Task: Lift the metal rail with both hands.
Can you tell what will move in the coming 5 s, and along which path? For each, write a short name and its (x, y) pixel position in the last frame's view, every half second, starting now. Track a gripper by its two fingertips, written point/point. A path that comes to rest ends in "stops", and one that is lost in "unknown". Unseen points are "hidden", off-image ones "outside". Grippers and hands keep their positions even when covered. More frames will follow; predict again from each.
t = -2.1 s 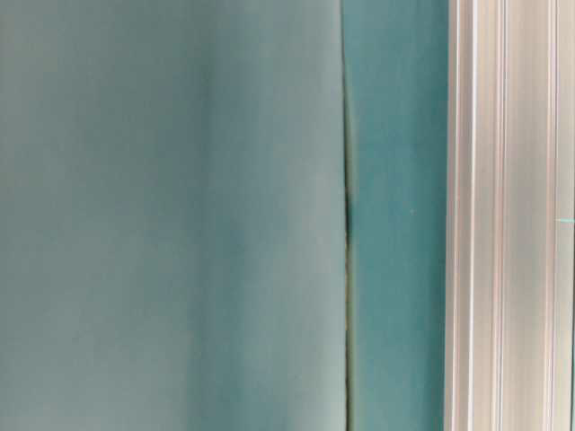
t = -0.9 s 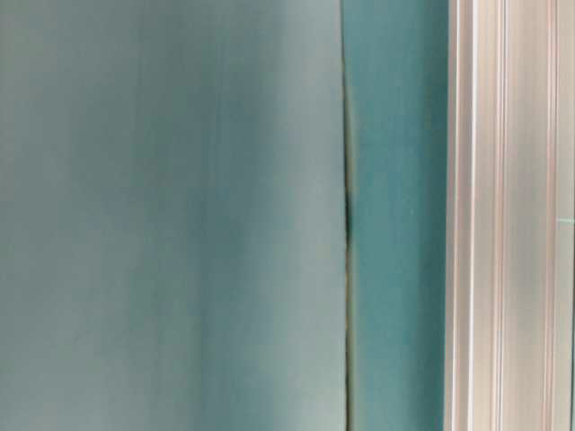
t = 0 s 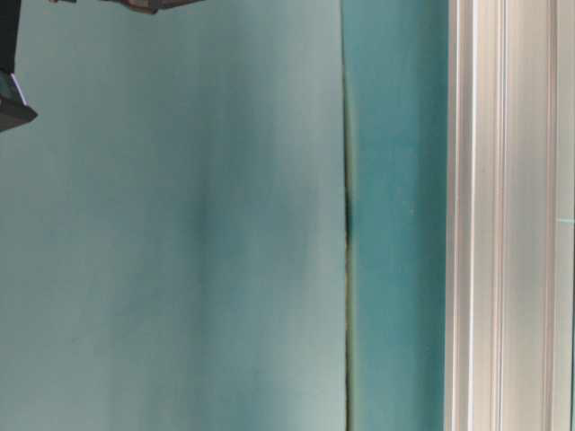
silver metal rail: (510, 218) (510, 218) (510, 218) (510, 218) (510, 218) (510, 218) (510, 218) (510, 218) (512, 217) (491, 217) (317, 222)

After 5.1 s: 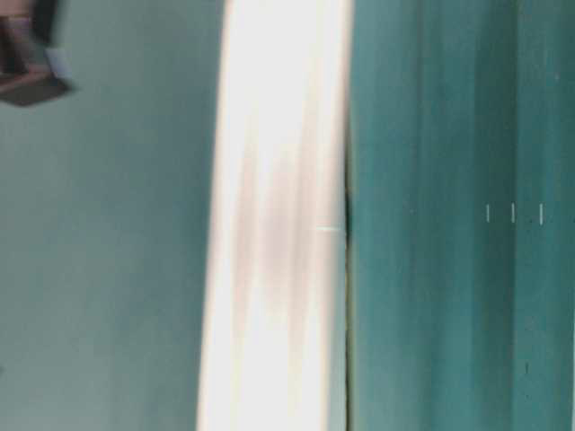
silver metal rail: (277, 223) (74, 223) hidden hidden hidden hidden (58, 216) (199, 219) (341, 221) (409, 220) (474, 220)

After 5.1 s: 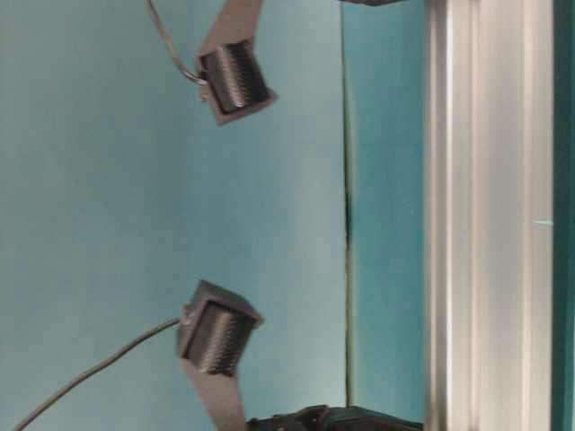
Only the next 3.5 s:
silver metal rail: (489, 220) (503, 219) (505, 218) (507, 218) stops
left gripper: outside outside outside outside outside outside (503, 429)/(480, 420) (485, 429)/(454, 424)
right gripper: outside outside outside outside outside outside (503, 0)/(481, 2) (490, 0)/(467, 9)

